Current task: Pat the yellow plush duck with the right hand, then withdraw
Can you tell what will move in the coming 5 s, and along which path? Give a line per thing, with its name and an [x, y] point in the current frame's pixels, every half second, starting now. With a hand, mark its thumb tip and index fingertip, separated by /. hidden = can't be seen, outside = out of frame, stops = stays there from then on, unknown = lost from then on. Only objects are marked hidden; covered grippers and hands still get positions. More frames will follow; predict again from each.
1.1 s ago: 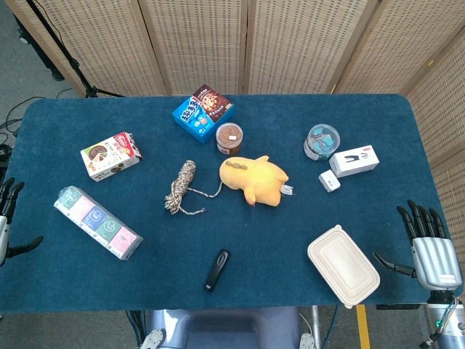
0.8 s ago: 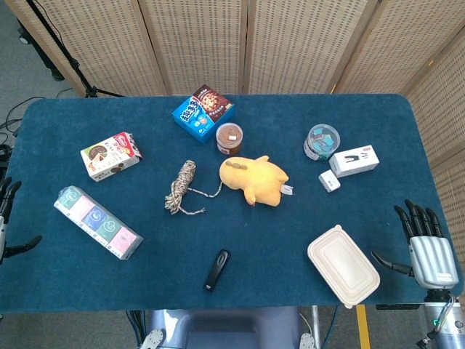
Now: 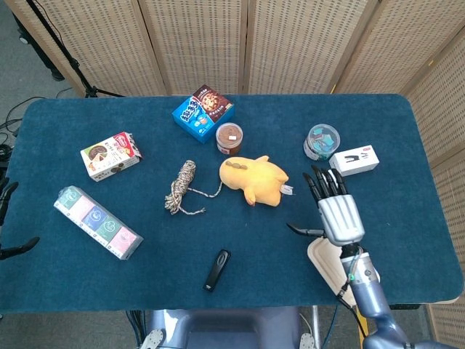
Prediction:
right robot hand: [286, 223]/[304, 173] [236, 210]/[253, 164] [218, 187]/[240, 151] [214, 178]/[237, 145] [230, 178]/[254, 147] [243, 183]/[267, 150] [234, 188]/[256, 152] [212, 186]/[233, 150] [235, 182]/[258, 149] [256, 185]/[280, 154] [253, 187]/[276, 154]

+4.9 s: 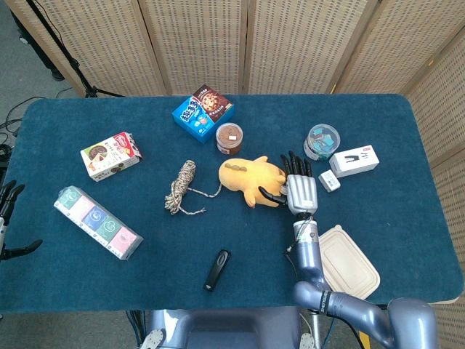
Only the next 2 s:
left robot hand: [42, 241]/[25, 185] [38, 240]/[17, 185] [41, 244]/[24, 189] [46, 252]/[33, 197] [43, 255]/[28, 202]
right robot hand: [259, 187]/[282, 155] [230, 190]/[252, 149] [278, 200]/[299, 151] [348, 220]/[375, 172] [384, 241]/[411, 198]

